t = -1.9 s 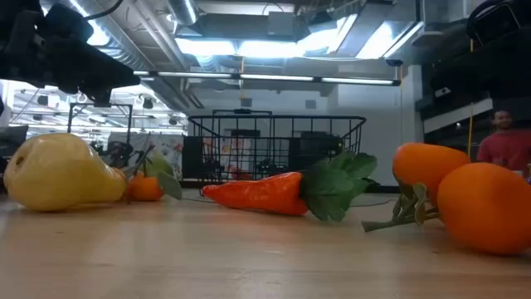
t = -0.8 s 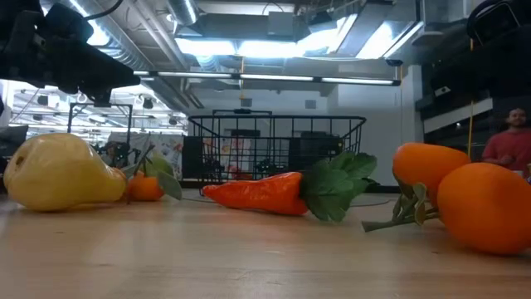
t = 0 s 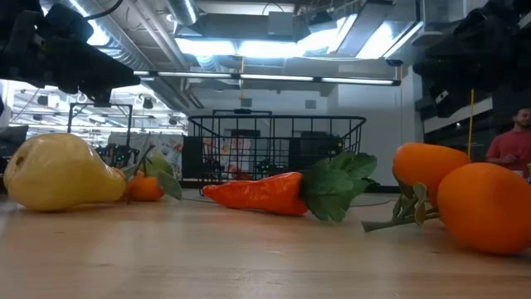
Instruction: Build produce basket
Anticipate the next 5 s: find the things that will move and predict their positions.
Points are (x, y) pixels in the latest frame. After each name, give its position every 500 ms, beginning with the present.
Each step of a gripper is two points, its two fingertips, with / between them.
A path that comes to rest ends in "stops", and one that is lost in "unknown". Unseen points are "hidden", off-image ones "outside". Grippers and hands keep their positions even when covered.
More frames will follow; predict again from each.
robot's left gripper: (138, 78)/(133, 72) (138, 78)/(133, 72) (138, 78)/(133, 72) (138, 78)/(133, 72) (138, 78)/(133, 72) (138, 78)/(133, 72) (138, 76)/(133, 69) (140, 57)/(135, 45) (134, 66)/(128, 53) (130, 79)/(123, 68) (130, 80)/(123, 68)
robot's right gripper: (414, 57)/(404, 68) (412, 43)/(402, 55) (379, 44)/(373, 56) (356, 53)/(352, 63) (354, 73)/(350, 82) (354, 74)/(350, 83) (354, 74)/(350, 83) (360, 64)/(355, 76) outside/(422, 23) (382, 2)/(371, 20) (345, 47)/(341, 59)

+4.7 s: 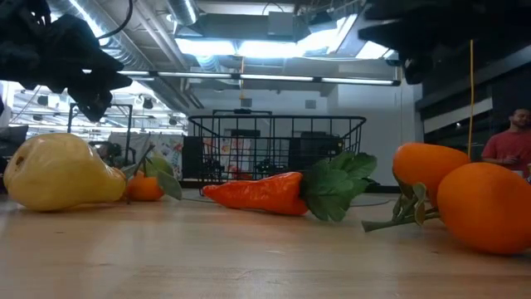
robot's right gripper: (356, 25)/(351, 39) (382, 80)/(377, 90) (490, 103)/(478, 113) (500, 114)/(483, 121) (529, 157)/(520, 155) outside (506, 113)/(501, 112) (516, 129)/(515, 128) outside outside outside

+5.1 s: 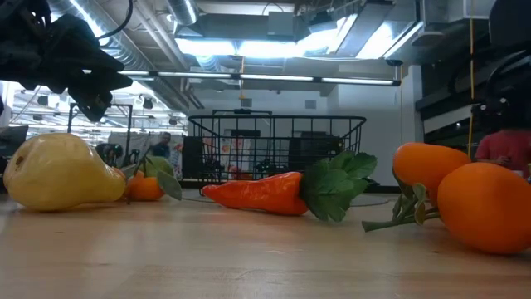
purple eggplant: hidden (521, 135) (405, 54) (327, 6) (292, 20) (278, 68) (234, 163) (226, 173) stops
robot's right gripper: outside (524, 177)/(522, 177) (380, 43)/(378, 44) outside (277, 19)/(278, 21) (278, 32)/(283, 36) (282, 43)/(289, 47) (312, 53)/(319, 58) (365, 81)/(371, 87) (374, 94)/(378, 103) (416, 144)/(408, 149)

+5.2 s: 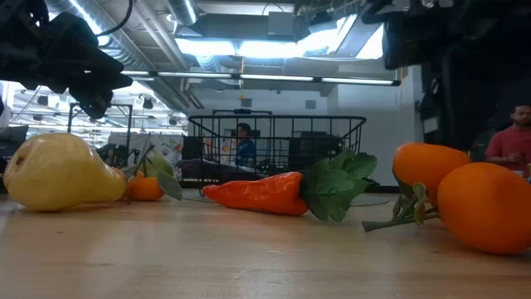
dark grape bunch: hidden hidden hidden hidden hidden hidden hidden hidden hidden (308, 25) (307, 84)
robot's right gripper: (454, 151)/(439, 161) outside/(529, 173) outside (499, 170)/(504, 170) outside outside (529, 216)/(518, 213) (395, 112)/(394, 112) outside (298, 38)/(299, 37) (297, 68)/(297, 68)

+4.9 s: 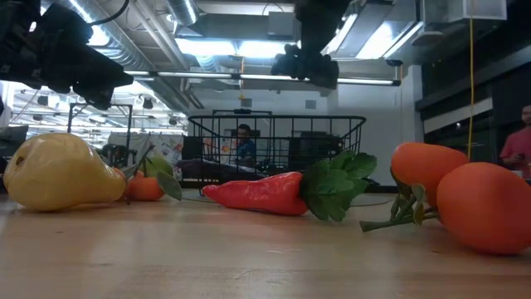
dark grape bunch: (306, 66) (311, 152) (314, 156) stops
small tangerine pair with leaves: (135, 184) (135, 184) (135, 184) (135, 184) (135, 184) (135, 184) (135, 184) (138, 183) (143, 183) (144, 183) (147, 160)
robot's left gripper: (131, 78)/(123, 71) (131, 78)/(123, 71) (131, 78)/(123, 71) (129, 53)/(120, 41) (134, 111)/(132, 105) (143, 116)/(140, 112) (148, 131)/(144, 130) (145, 152)/(142, 153) (141, 162)/(138, 163) (142, 179)/(140, 181) (153, 166)/(153, 166)
robot's right gripper: (297, 67)/(298, 66) (292, 71)/(295, 69) (310, 75)/(315, 77) (413, 51)/(405, 60) (488, 16)/(467, 33) (486, 16)/(465, 32) (484, 16)/(463, 32) stops

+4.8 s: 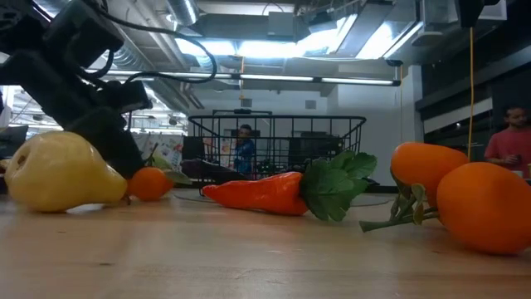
small tangerine pair with leaves: (144, 183) (151, 126) (236, 18) (247, 99) (259, 180) stops
robot's left gripper: (144, 180)/(144, 180) (162, 114)/(162, 114) (239, 21)/(239, 21) (254, 63)/(258, 57) (206, 90)/(208, 81) (76, 63)/(55, 35) (61, 117)/(36, 114) (58, 140)/(33, 142) (61, 144)/(38, 147) (58, 148)/(36, 151) (41, 158)/(38, 158)
robot's right gripper: (481, 14)/(460, 31) (481, 14)/(460, 31) (481, 14)/(460, 31) (481, 14)/(459, 31) (493, 8)/(468, 27) outside/(473, 20) (498, 0)/(470, 20) outside/(467, 19) stops

